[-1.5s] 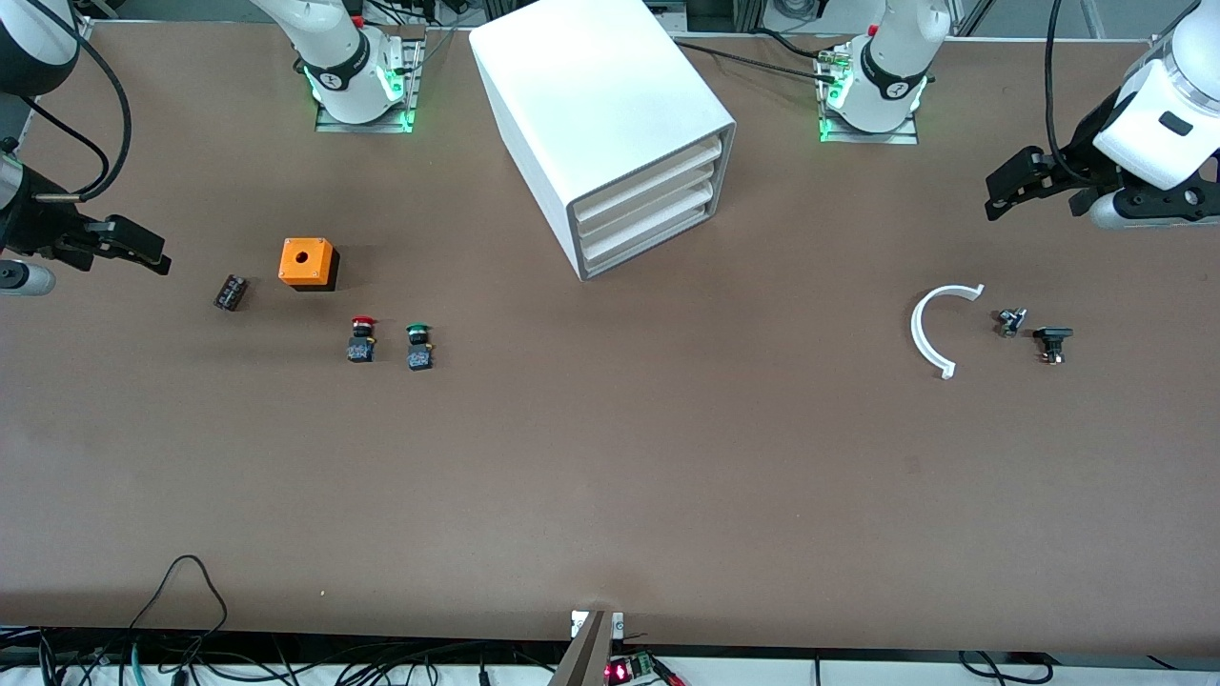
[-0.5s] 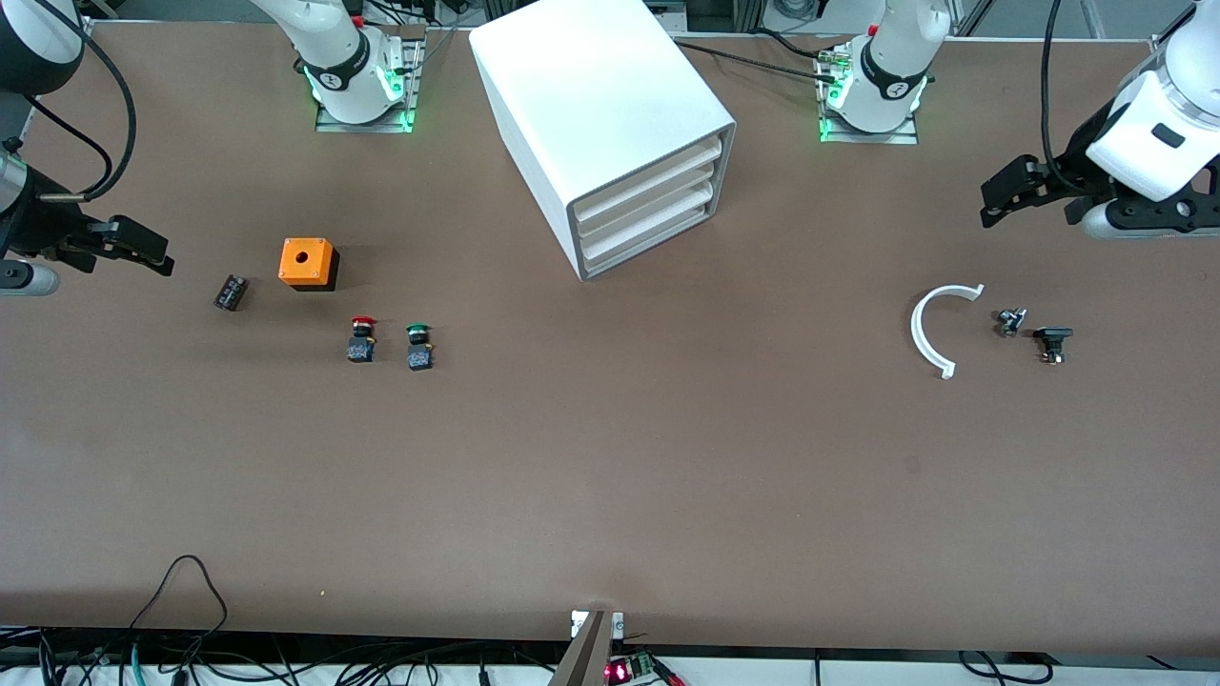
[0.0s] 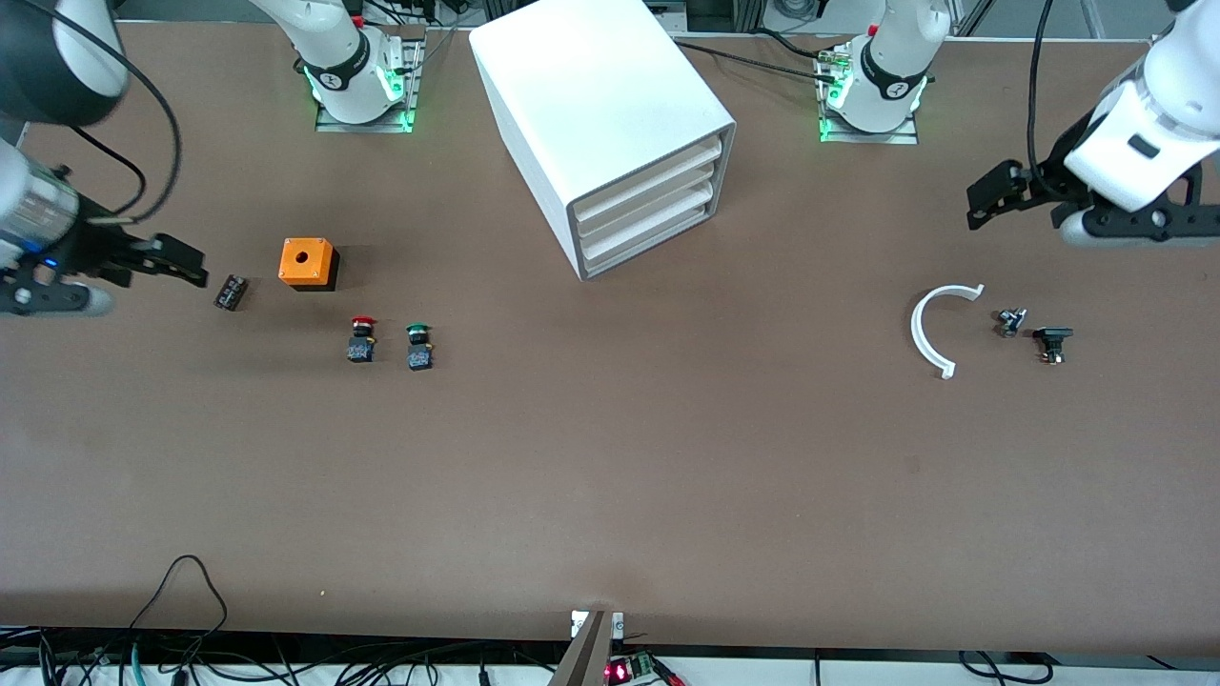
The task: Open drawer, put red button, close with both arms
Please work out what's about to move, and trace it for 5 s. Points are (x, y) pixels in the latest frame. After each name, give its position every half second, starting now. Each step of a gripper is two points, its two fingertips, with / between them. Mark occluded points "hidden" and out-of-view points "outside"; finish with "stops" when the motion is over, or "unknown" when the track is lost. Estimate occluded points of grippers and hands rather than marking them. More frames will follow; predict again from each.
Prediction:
red push button: (360, 339) (360, 339) (360, 339) (360, 339) (360, 339) (360, 339) (360, 339) (360, 339) (360, 343) (362, 351) (411, 350)
white drawer: (623, 154) (623, 154) (623, 154) (623, 154) (623, 154) (623, 154) (626, 160) (643, 189) (682, 246) stops
robot's left gripper: (972, 224)/(1049, 223) (967, 230)/(1042, 228) (914, 235)/(978, 240) (791, 242)/(831, 246) (699, 218)/(729, 223) (665, 189)/(697, 197) (655, 183)/(671, 188) (693, 236)/(706, 238) (728, 278)/(739, 280) (752, 301)/(780, 306) (850, 336)/(888, 347)
robot's right gripper: (136, 283)/(205, 283) (198, 321)/(263, 318) (273, 369)/(332, 361) (324, 379)/(379, 375) (329, 361)/(379, 365) (329, 345)/(378, 352) (335, 340)/(377, 346) (347, 342)/(369, 344) (343, 358)/(365, 357) (324, 380)/(348, 377) (381, 390)/(407, 379)

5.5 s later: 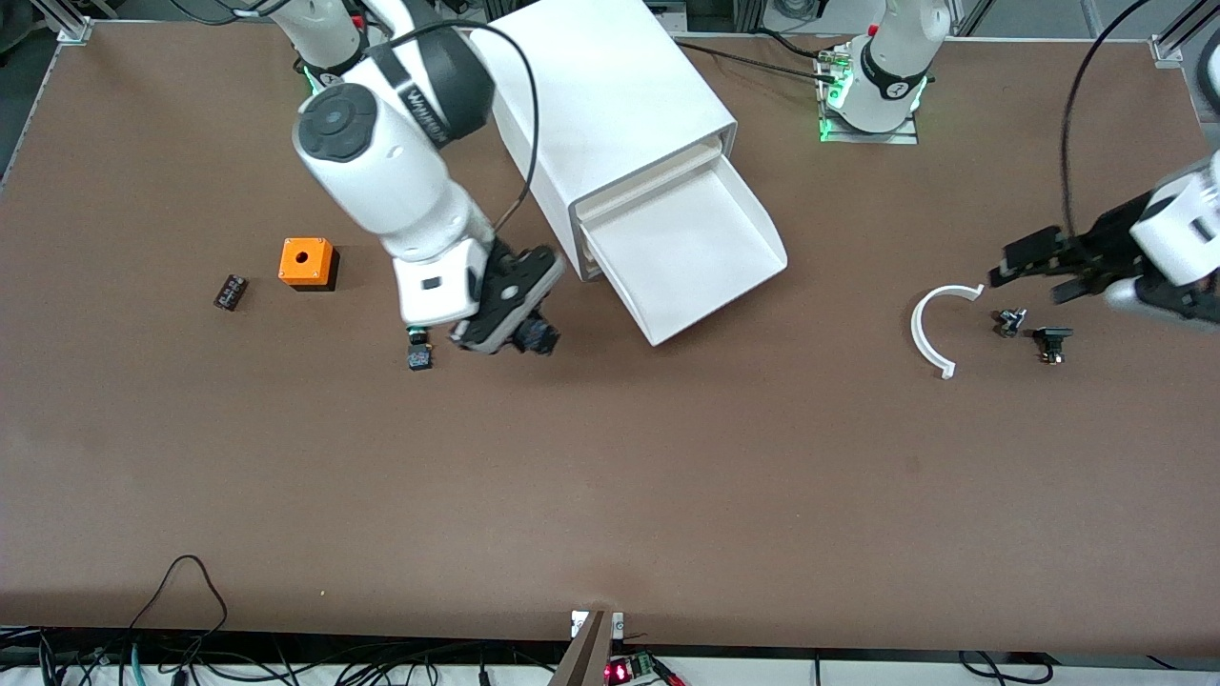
red push button: (532, 335) (607, 293) (666, 260) (675, 244) (676, 246) (677, 244) (677, 244) (677, 244) (665, 231) hidden hidden
white drawer: (682, 246) (682, 246) (682, 246) (682, 246) (682, 246) (682, 246) (682, 246) (682, 246) (668, 229) (650, 202) (634, 174)
robot's left gripper: (994, 280)/(1052, 296) (1035, 254)/(1113, 248) (1047, 258)/(1126, 249) (1047, 261)/(1125, 252) (1045, 261)/(1124, 252) (1001, 297)/(1072, 287) (837, 348)/(890, 328) (778, 355)/(823, 334) (715, 308)/(762, 296) (674, 258)/(723, 253) (655, 231)/(706, 231)
robot's right gripper: (522, 348)/(541, 326) (635, 291)/(638, 267) (668, 277)/(662, 256) (685, 251)/(676, 231) (690, 262)/(685, 218) (606, 317)/(645, 274) (439, 355)/(504, 348) (256, 361)/(322, 379) (130, 299)/(200, 320) (87, 239)/(159, 256) (95, 238)/(163, 250)

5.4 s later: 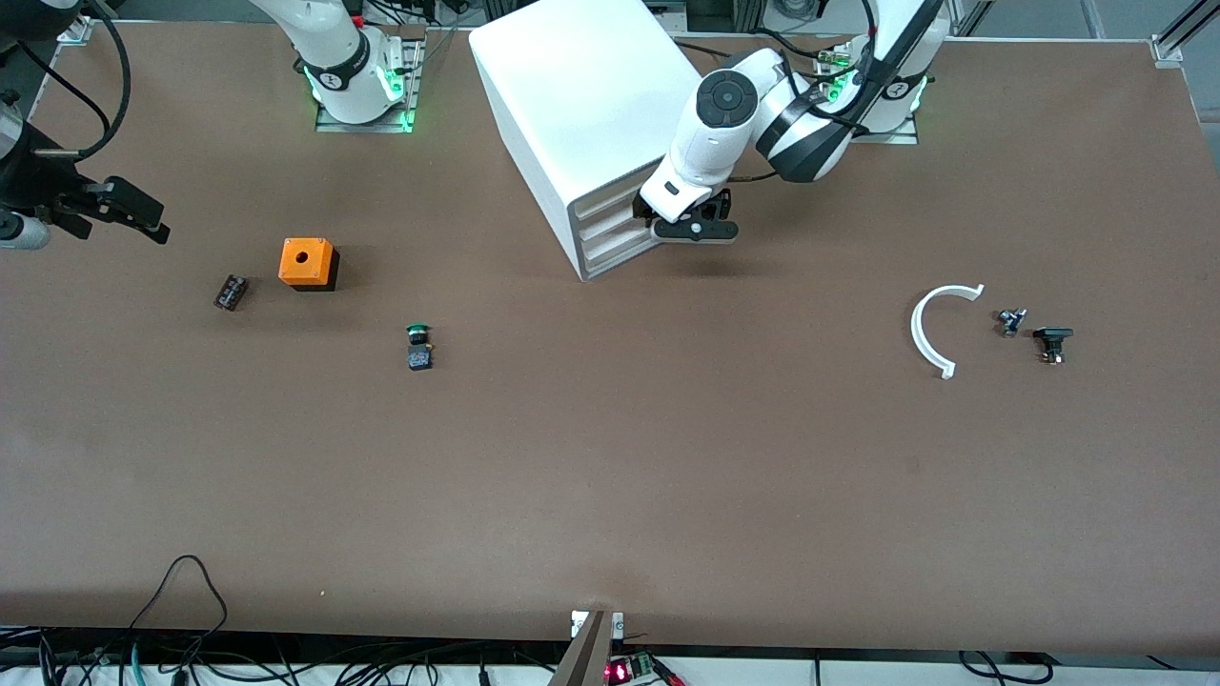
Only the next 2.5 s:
robot's left gripper: (648, 222)/(698, 223) (684, 257)/(736, 252) (795, 273)/(856, 254) (979, 253)/(1054, 238) (1035, 243)/(1115, 232) (1048, 243)/(1130, 239)
robot's right gripper: (91, 233)/(162, 238) (95, 232)/(166, 235) (71, 244)/(143, 250) stops

